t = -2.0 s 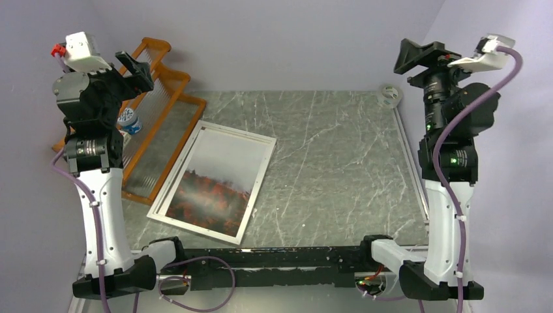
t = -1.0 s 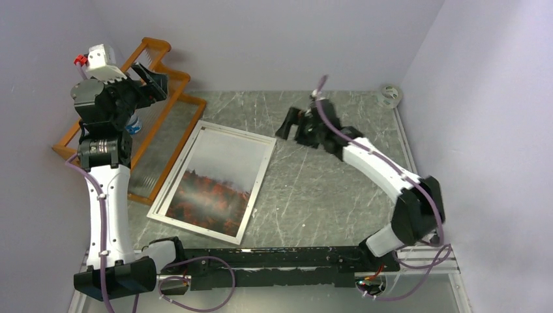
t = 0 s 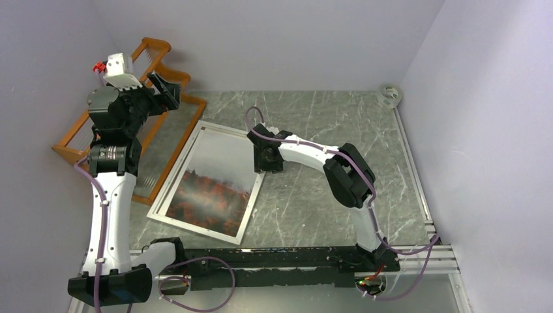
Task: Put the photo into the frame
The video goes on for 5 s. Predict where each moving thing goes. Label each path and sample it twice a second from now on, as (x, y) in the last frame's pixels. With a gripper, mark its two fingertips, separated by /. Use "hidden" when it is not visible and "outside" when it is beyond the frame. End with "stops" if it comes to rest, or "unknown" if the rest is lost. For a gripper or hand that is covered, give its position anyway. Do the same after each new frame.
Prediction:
white picture frame: (216, 178) (216, 178) (217, 177) (221, 174) (222, 176) (222, 176) (223, 176) (226, 176) (228, 176) (232, 175) (237, 172)
robot's left gripper: (154, 89)/(178, 84) (156, 91)/(181, 87) (156, 93)/(182, 89) (157, 94)/(183, 90) (160, 95)/(185, 91) (175, 136)/(196, 131) (178, 156)/(197, 151) (183, 158)/(197, 154) (190, 156)/(194, 155) (190, 154)/(190, 154) (197, 152)/(197, 152)
robot's right gripper: (260, 172)/(273, 171) (262, 169)/(267, 170) (264, 167)/(268, 168) (275, 149)/(275, 149) (276, 152)/(289, 154) (266, 160)/(278, 162) (270, 161)/(273, 161) (273, 161)/(276, 161) (274, 161)/(277, 161) (273, 158)/(277, 158) (282, 156)/(286, 157)

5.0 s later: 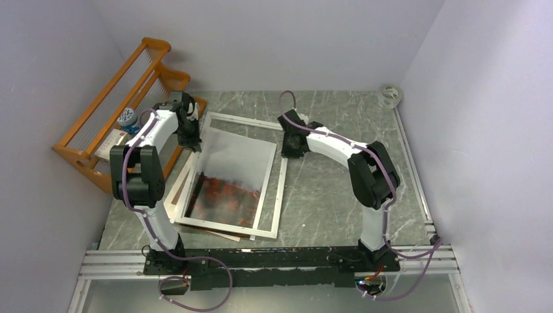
white picture frame: (238, 172) (275, 175) (294, 169) (295, 169) (298, 167) (299, 160) stops
robot's left gripper: (199, 151)/(200, 150) (233, 155)/(233, 155) (246, 160)/(248, 159) (239, 160)/(243, 159) (235, 165)/(238, 164) (230, 165)/(233, 164) stops
robot's right gripper: (285, 156)/(289, 156) (318, 158)/(321, 158) (337, 151)/(344, 153) (334, 163)/(348, 168) (337, 178)/(342, 180) (336, 164)/(346, 166) (339, 176)/(348, 178) (341, 177)/(345, 178) (338, 177)/(342, 178) stops

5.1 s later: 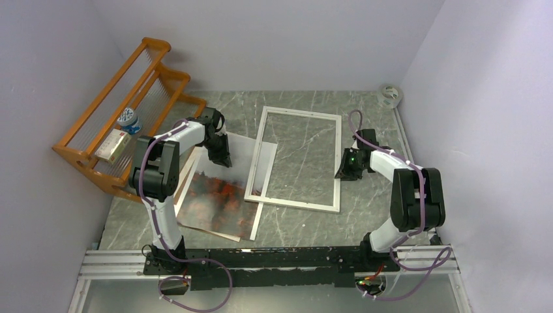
white picture frame: (297, 158) (297, 158) (297, 158) (298, 158) (298, 158) (298, 158) (308, 156) (321, 153) (328, 153) stops
robot's left gripper: (229, 166)/(231, 165) (229, 166)/(231, 165) (229, 166)/(231, 165) (230, 166)/(231, 166) (230, 166)/(232, 166) (230, 166)/(232, 166) (229, 166)/(231, 166) (229, 166)/(231, 166) (229, 166)/(230, 166) (215, 165)/(224, 163) (209, 174)/(221, 171)
robot's right gripper: (336, 177)/(340, 178) (335, 173)/(345, 177) (336, 176)/(342, 178) (339, 176)/(341, 177) (335, 175)/(344, 177) (334, 163)/(346, 166) (341, 165)/(345, 165) (363, 159)/(367, 159) (361, 153)/(375, 155) (311, 140)/(326, 145) (264, 170)/(278, 177)

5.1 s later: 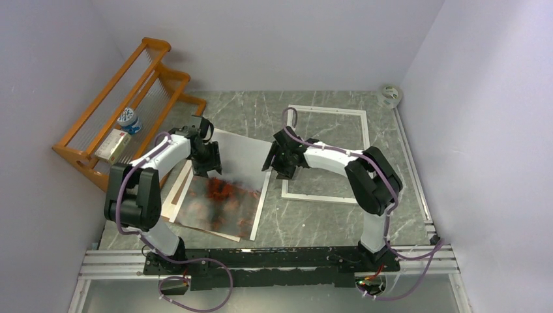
autumn forest photo: (226, 182) (221, 182) (217, 182) (217, 182) (217, 182) (217, 182) (217, 182) (218, 182) (217, 182) (214, 182) (212, 182)
clear plastic sheet: (226, 182) (221, 182) (217, 182) (217, 182) (217, 182) (217, 182) (217, 182) (218, 182) (217, 182) (214, 182) (212, 182)
robot's left gripper: (209, 176)/(221, 173) (209, 176)/(221, 173) (213, 173)/(226, 169) (213, 174)/(226, 171) (222, 166)/(231, 163) (227, 153)/(234, 151) (223, 149)/(229, 148) stops
robot's right gripper: (263, 169)/(277, 176) (256, 167)/(268, 175) (248, 167)/(255, 172) (255, 153)/(265, 157) (267, 154)/(276, 158) (269, 152)/(272, 155) (267, 151)/(271, 153) (264, 146)/(269, 150) (258, 144)/(266, 151) (258, 144)/(265, 155) (258, 148)/(265, 160)

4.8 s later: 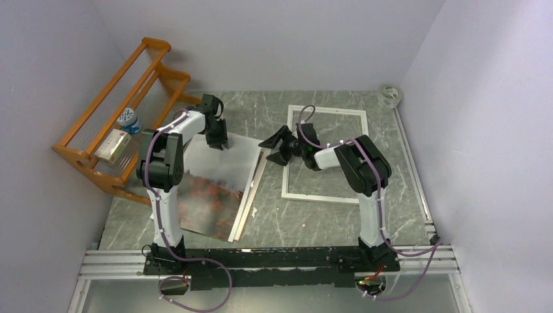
autumn forest photo: (212, 182) (212, 182) (212, 182) (212, 182) (211, 182) (211, 182) (213, 183) (227, 180) (232, 175) (224, 172) (216, 168)
clear plastic sheet: (212, 182) (212, 182) (212, 182) (212, 182) (211, 182) (211, 182) (213, 182) (225, 176) (236, 164) (240, 152) (243, 140)
robot's left gripper: (223, 150)/(228, 149) (223, 150)/(228, 149) (223, 150)/(228, 149) (223, 150)/(228, 149) (223, 150)/(228, 149) (223, 150)/(228, 149) (223, 150)/(229, 149) (214, 156)/(222, 153) (207, 144)/(218, 140) (197, 137)/(214, 131) (197, 135)/(215, 128)
robot's right gripper: (258, 146)/(266, 157) (259, 150)/(265, 161) (255, 151)/(261, 163) (250, 163)/(255, 172) (252, 161)/(255, 165) (257, 151)/(258, 152) (260, 154)/(260, 154) (266, 138)/(266, 138) (276, 125)/(276, 125) (277, 105)/(278, 105) (277, 98)/(277, 98)

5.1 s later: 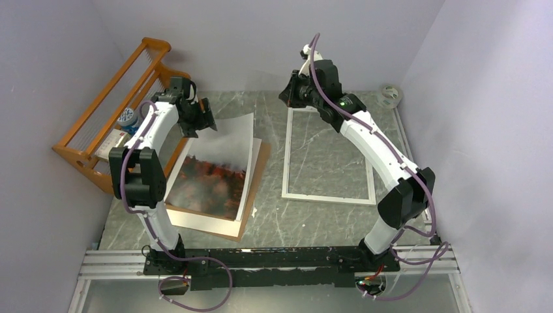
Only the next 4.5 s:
clear plastic sheet: (245, 137) (264, 116) (270, 97) (261, 90) (254, 86) (253, 82) (249, 78) (244, 73) (240, 68) (237, 63)
robot's left gripper: (199, 136)/(216, 129) (209, 120)/(225, 112) (221, 92)/(235, 89) (224, 88)/(234, 94) (211, 89)/(220, 96) (212, 86)/(213, 95) (212, 93)/(212, 93) (209, 79)/(209, 79) (205, 63)/(205, 63) (202, 53)/(202, 53)
robot's right gripper: (281, 96)/(281, 96) (305, 84)/(305, 84) (316, 79)/(316, 79) (314, 77)/(314, 77) (313, 79)/(314, 79) (315, 77)/(315, 77) (314, 74)/(314, 73) (303, 89)/(317, 75) (301, 80)/(302, 75) (292, 74)/(288, 76)

